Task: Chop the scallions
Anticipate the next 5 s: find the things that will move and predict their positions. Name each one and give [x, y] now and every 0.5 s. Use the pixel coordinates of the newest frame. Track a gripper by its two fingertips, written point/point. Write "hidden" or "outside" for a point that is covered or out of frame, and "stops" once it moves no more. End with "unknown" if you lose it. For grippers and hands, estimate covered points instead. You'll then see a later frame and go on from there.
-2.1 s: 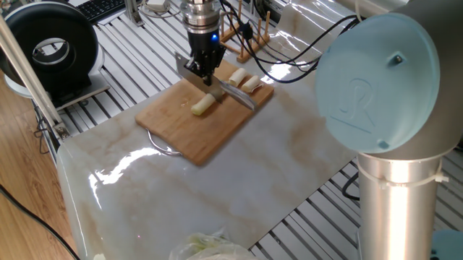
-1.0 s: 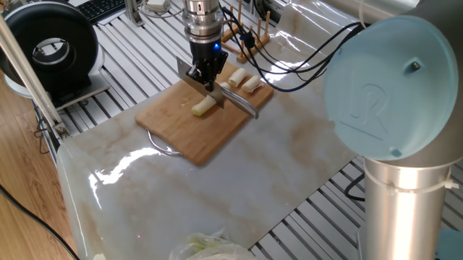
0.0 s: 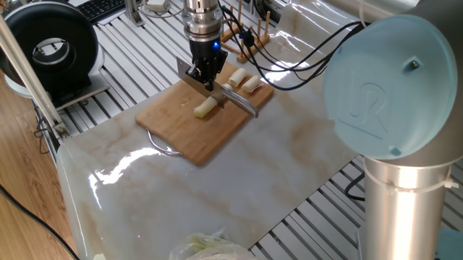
steel cleaver: [213, 90] [213, 91] [207, 84] [205, 84] [205, 84] [205, 84] [208, 84] [214, 86] stops
scallion stalk: [212, 101] [212, 101] [205, 95] [204, 95] [204, 95] [204, 94] [205, 96] stops

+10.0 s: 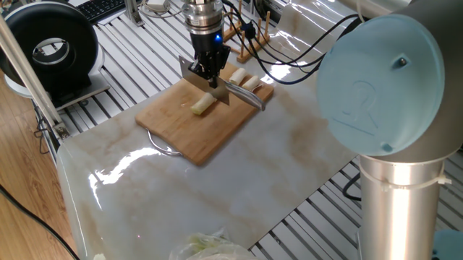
steel cleaver: [218, 86] [216, 88] [216, 90] [216, 90] [215, 89] [214, 86] [211, 84] [207, 84] [207, 84] [208, 84] [211, 84]
scallion stalk: [209, 100] [207, 100] [206, 99] [206, 99] [206, 98] [205, 94] [205, 92] stops
gripper: [214, 87]/[214, 86] [211, 88]/[212, 88] [211, 91]/[212, 91] [212, 90]/[212, 90] [211, 90]/[212, 90] [210, 86]/[210, 85] [206, 85]/[207, 85] [203, 84]/[204, 84] [202, 84]/[202, 84] [203, 84]/[204, 83] [207, 85]/[208, 84]

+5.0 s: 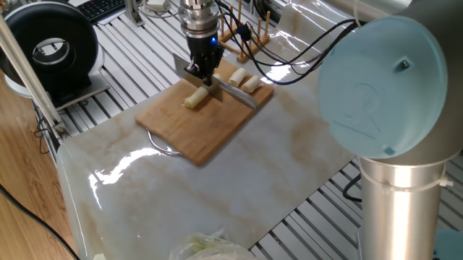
steel cleaver: [211, 84] [213, 86] [215, 86] [217, 88] [218, 90] [226, 91] [227, 92] [227, 92] [222, 90] [217, 88] [218, 89]
scallion stalk: [202, 92] [203, 92] [204, 94] [206, 95] [206, 95] [214, 98] [214, 98] [214, 100] [210, 98] [205, 96] [205, 96]
gripper: [208, 85]/[208, 84] [212, 89]/[212, 89] [213, 88]/[213, 88] [213, 88]/[213, 88] [218, 92]/[218, 92] [223, 91]/[224, 91] [225, 93]/[226, 93] [220, 93]/[221, 93] [216, 92]/[216, 92] [213, 88]/[213, 88] [211, 91]/[211, 91]

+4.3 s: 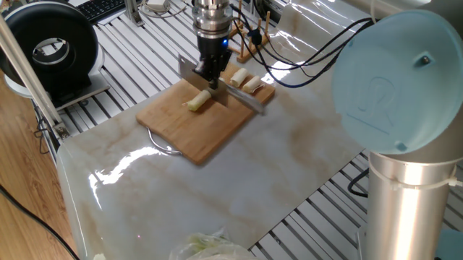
steel cleaver: [217, 87] [218, 88] [218, 89] [219, 90] [223, 89] [225, 91] [227, 90] [226, 90] [224, 91] [222, 91] [220, 89]

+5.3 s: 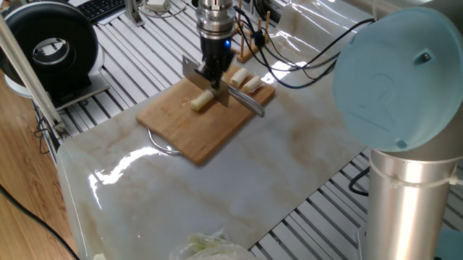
steel cleaver: [218, 88] [217, 87] [216, 85] [214, 84] [215, 87] [215, 89] [213, 88] [216, 85] [219, 81] [225, 78] [229, 77]
scallion stalk: [208, 96] [206, 95] [205, 94] [203, 96] [200, 98] [196, 102] stops
gripper: [215, 88]/[216, 88] [212, 86]/[212, 85] [210, 87]/[211, 87] [210, 85]/[210, 84] [212, 88]/[212, 87] [211, 90]/[211, 90] [210, 88]/[211, 88] [211, 85]/[211, 84] [216, 83]/[216, 82] [221, 78]/[221, 78] [226, 77]/[226, 77]

